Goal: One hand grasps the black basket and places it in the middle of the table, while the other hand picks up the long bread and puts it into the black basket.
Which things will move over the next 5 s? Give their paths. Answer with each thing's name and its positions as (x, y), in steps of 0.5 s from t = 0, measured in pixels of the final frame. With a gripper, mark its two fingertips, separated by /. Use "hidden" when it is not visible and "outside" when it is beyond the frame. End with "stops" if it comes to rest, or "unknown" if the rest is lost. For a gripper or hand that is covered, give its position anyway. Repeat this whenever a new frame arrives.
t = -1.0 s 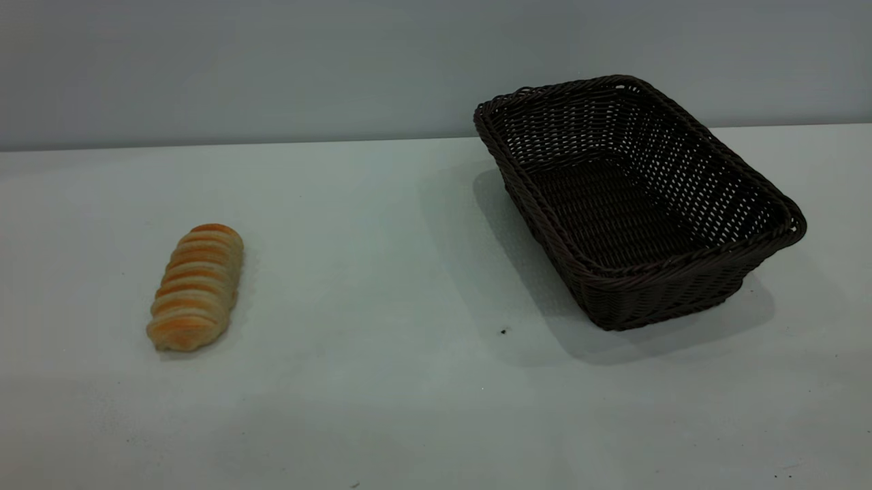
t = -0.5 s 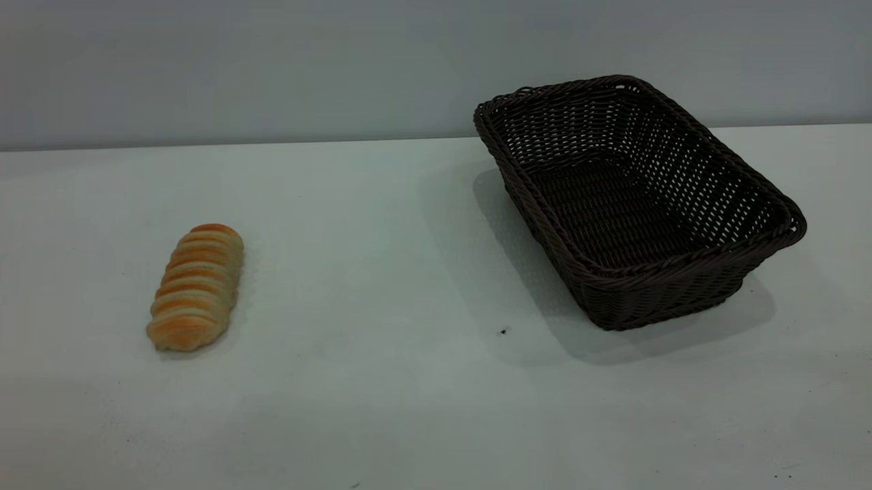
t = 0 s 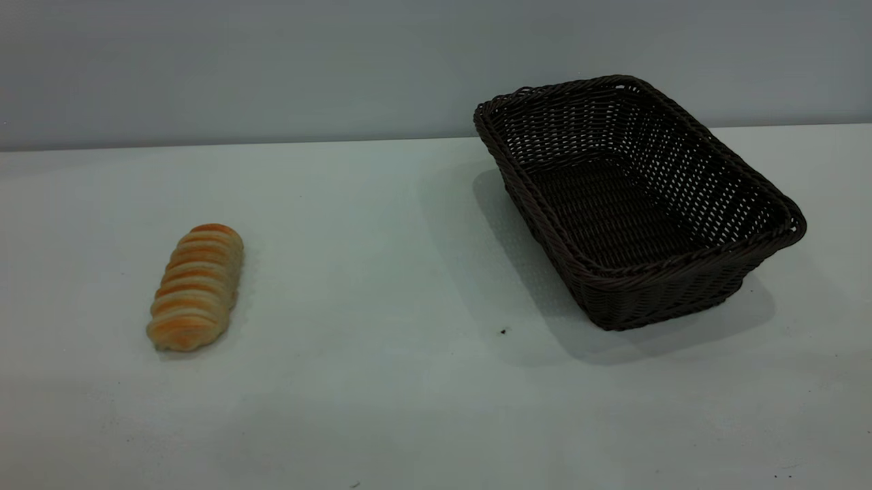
black wicker basket: (635, 204) (635, 204) (635, 204) (635, 204) (635, 204) (623, 199) (571, 186) (502, 208) (466, 245) stops
robot's left gripper: outside outside outside outside outside outside outside outside outside (126, 230)/(186, 232) (174, 282)/(226, 285)
robot's right gripper: outside outside outside (786, 246)/(860, 302) (674, 228)/(720, 285) (655, 266)/(670, 293) (648, 235)/(655, 243) (643, 227)/(651, 230) (596, 241)/(615, 247) (618, 35)/(664, 46) outside

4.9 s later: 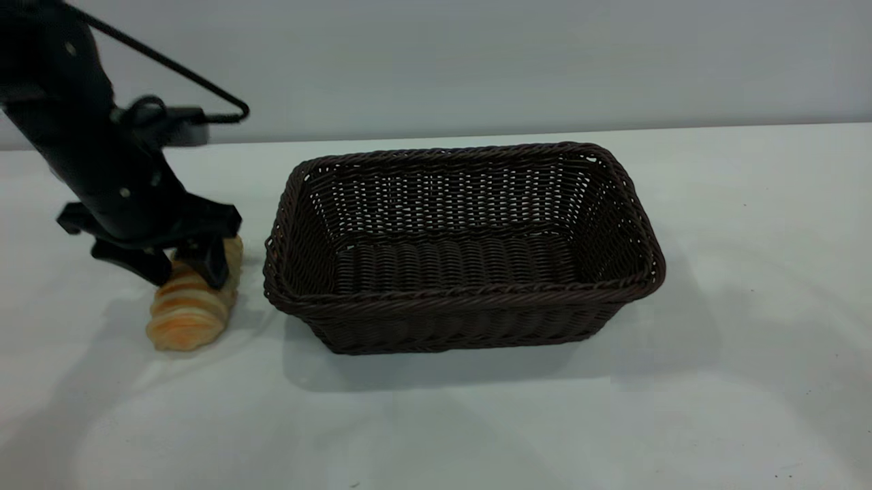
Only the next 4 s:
long ridged bread: (196, 287) (176, 223) (235, 189) (414, 202) (448, 252) (455, 264) stops
robot's left gripper: (167, 275)/(221, 278) (198, 289)/(207, 290) (169, 67)/(179, 69) (416, 193)/(426, 197) (371, 146)/(436, 173) outside outside outside outside

